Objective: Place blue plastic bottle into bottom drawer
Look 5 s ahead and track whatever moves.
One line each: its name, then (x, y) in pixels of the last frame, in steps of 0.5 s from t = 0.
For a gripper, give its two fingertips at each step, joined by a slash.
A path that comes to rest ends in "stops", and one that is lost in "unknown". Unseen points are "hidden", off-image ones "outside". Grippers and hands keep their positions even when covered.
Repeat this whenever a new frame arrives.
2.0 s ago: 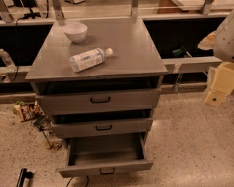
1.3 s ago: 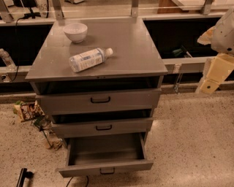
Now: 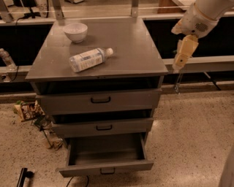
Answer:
clear plastic bottle with blue label: (90, 60) (90, 60) (90, 60) (90, 60) (90, 60) (90, 60) (90, 60) (90, 60) (101, 57) (119, 52) (137, 46)
robot gripper with yellow fingers: (172, 31)/(175, 70) (151, 30)/(162, 66) (131, 28)/(148, 61) (112, 28)/(130, 60) (99, 32)/(114, 62) (92, 37)/(105, 65) (87, 40)/(99, 67) (87, 49)/(93, 67) (98, 48)/(102, 63) (116, 42)/(119, 59) (134, 36)/(136, 54)

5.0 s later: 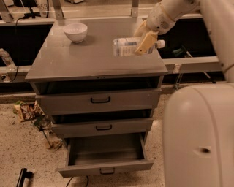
clear plastic bottle with blue label: (137, 46) (148, 49) (158, 51) (154, 68) (150, 86) (142, 102) (131, 122) (124, 131) (122, 133) (122, 143) (121, 151)
robot gripper with yellow fingers: (134, 36)/(136, 54) (144, 38)/(146, 58) (153, 40)/(155, 61) (149, 58)/(152, 78) (146, 76)/(149, 95) (139, 93)/(141, 111) (129, 114)/(129, 131) (123, 123)/(122, 139) (121, 125)/(120, 141) (121, 135)/(120, 151) (120, 144)/(119, 159)

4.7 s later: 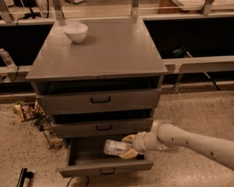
clear plastic bottle with blue label: (122, 149) (120, 153) (120, 154) (120, 154) (120, 152) (118, 153) (117, 153) (118, 151) (120, 151) (122, 153) (124, 154)
robot gripper with yellow fingers: (121, 141)/(120, 157) (119, 145)/(118, 160) (119, 147)/(118, 161) (118, 146)/(118, 161) (117, 145)/(117, 158) (116, 146)/(115, 159) (115, 146)/(114, 159) (116, 144)/(114, 157) (119, 144)/(116, 157) (122, 146)/(119, 159) (123, 147)/(120, 160)

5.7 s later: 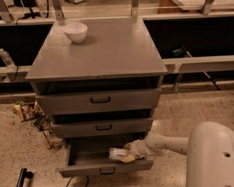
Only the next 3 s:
clear plastic bottle with blue label: (125, 155) (122, 152) (120, 150) (116, 148) (112, 145) hidden hidden
robot gripper with yellow fingers: (123, 148)/(121, 161) (120, 144)/(118, 158) (117, 143)/(115, 156) (118, 139)/(115, 158) (120, 135)/(115, 160) (120, 138)/(116, 155) (128, 150)/(128, 152)

